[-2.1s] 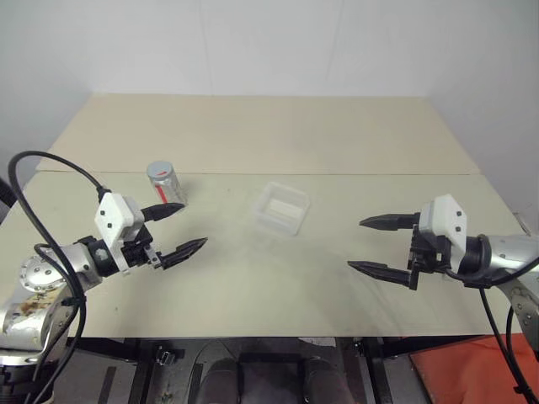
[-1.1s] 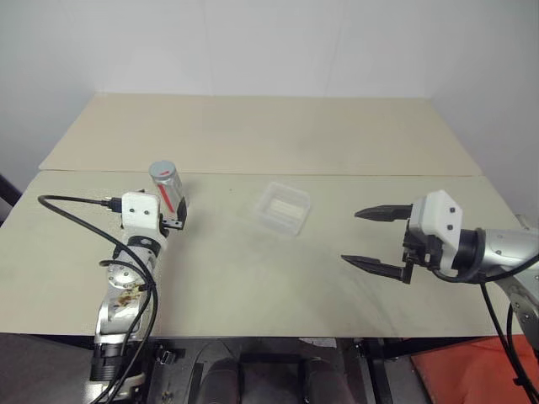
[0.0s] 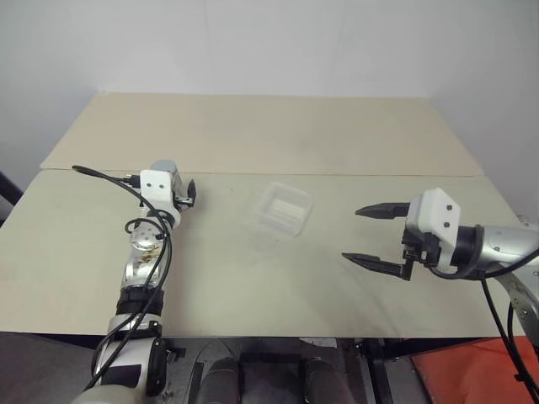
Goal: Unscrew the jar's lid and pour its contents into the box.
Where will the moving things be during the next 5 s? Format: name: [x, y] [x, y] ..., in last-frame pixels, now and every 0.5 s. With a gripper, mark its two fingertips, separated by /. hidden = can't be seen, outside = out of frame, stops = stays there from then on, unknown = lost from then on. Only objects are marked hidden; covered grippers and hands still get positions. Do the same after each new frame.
silver jar with red stripe: [172, 188] [189, 188] [210, 188] [231, 199] [242, 205] [253, 211] [251, 221] [244, 229] [250, 219] [249, 217] [242, 221]
grey lid with red mark: [164, 169] [182, 168] [204, 167] [226, 178] [238, 184] [250, 190] [249, 199] [241, 209] [248, 199] [247, 197] [238, 202]
left gripper: [157, 177]/[193, 178] [179, 175]/[210, 179] [207, 173]/[232, 180] [239, 183]/[254, 197] [254, 192]/[265, 208] [269, 200]/[277, 219] [272, 212]/[273, 234] [271, 221]/[265, 246] [271, 206]/[275, 228] [269, 205]/[274, 226] [262, 209]/[265, 230]
right gripper: [355, 213]/[341, 254] [341, 203]/[326, 244] [324, 190]/[307, 231] [297, 174]/[278, 210] [275, 174]/[258, 205] [252, 175]/[238, 200] [250, 185]/[246, 219] [256, 197]/[261, 242] [259, 179]/[240, 219] [244, 172]/[218, 203] [306, 169]/[280, 199]

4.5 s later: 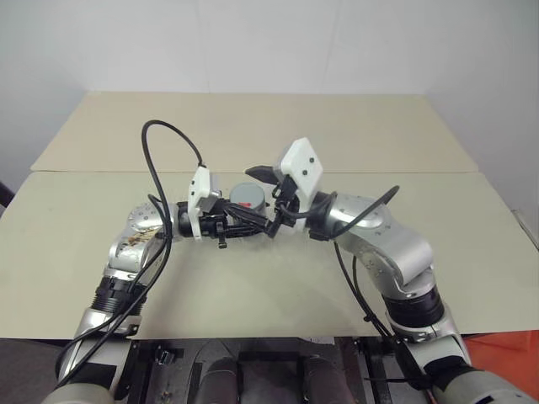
right gripper: [244, 172]/[218, 203] [306, 169]/[280, 199] [254, 171]/[233, 213] [251, 167]/[228, 203] [287, 162]/[262, 196] [277, 160]/[252, 199] [252, 162]/[228, 199] [252, 165]/[228, 198] [255, 166]/[232, 202] [248, 165]/[224, 203] [242, 161]/[217, 198]

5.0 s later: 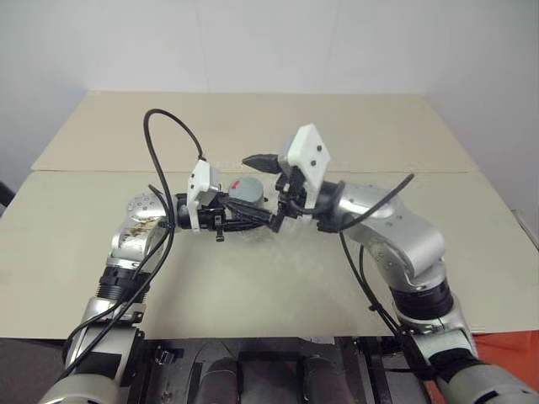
silver jar with red stripe: [248, 210] [247, 210] [247, 210] [246, 211] [244, 212] [244, 213] [244, 214] [244, 215] [240, 234] [232, 214] [231, 186]
grey lid with red mark: [246, 190] [244, 190] [244, 190] [243, 191] [242, 192] [242, 193] [242, 194] [243, 194] [262, 170] [296, 172] [322, 188]
left gripper: [268, 199]/[271, 220] [265, 199]/[269, 220] [266, 199]/[269, 220] [265, 200]/[268, 220] [264, 200]/[267, 221] [264, 201]/[267, 222] [264, 202]/[267, 223] [264, 204]/[268, 225] [260, 223]/[261, 244] [252, 202]/[255, 221] [247, 176]/[253, 186]
right gripper: [242, 161]/[217, 198] [244, 162]/[221, 196] [255, 167]/[232, 203] [251, 167]/[229, 203] [248, 167]/[225, 204] [245, 172]/[225, 205] [243, 175]/[226, 205] [241, 179]/[227, 206] [261, 153]/[246, 180] [297, 159]/[279, 179] [323, 178]/[303, 195]

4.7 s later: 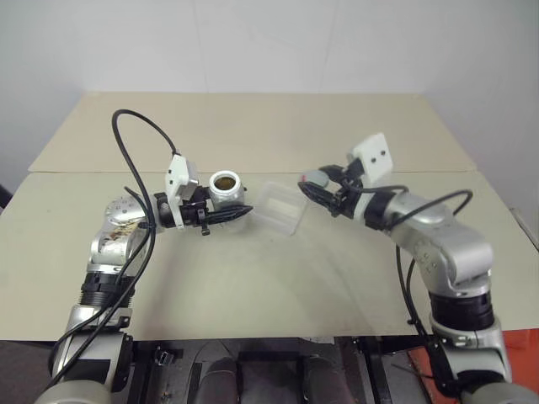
silver jar with red stripe: [229, 202] [232, 176] [234, 150] [255, 143] [284, 156] [268, 152] [243, 155] [237, 175] [235, 192] stops
grey lid with red mark: [315, 179] [326, 194] [337, 209] [344, 218] stops
left gripper: [247, 189]/[253, 207] [246, 166]/[253, 172] [246, 143]/[252, 137] [267, 145]/[272, 133] [298, 167]/[304, 156] [276, 156]/[282, 144] [239, 149]/[251, 144] [232, 168]/[256, 173] [225, 189]/[252, 197] [214, 203]/[243, 219] [203, 207]/[226, 235]
right gripper: [318, 168]/[297, 183] [327, 184]/[306, 203] [335, 199]/[315, 222] [339, 208]/[320, 232] [337, 203]/[319, 227] [338, 198]/[319, 222] [337, 198]/[317, 222] [335, 198]/[314, 222] [334, 203]/[313, 226] [334, 210]/[314, 233] [340, 213]/[319, 238]

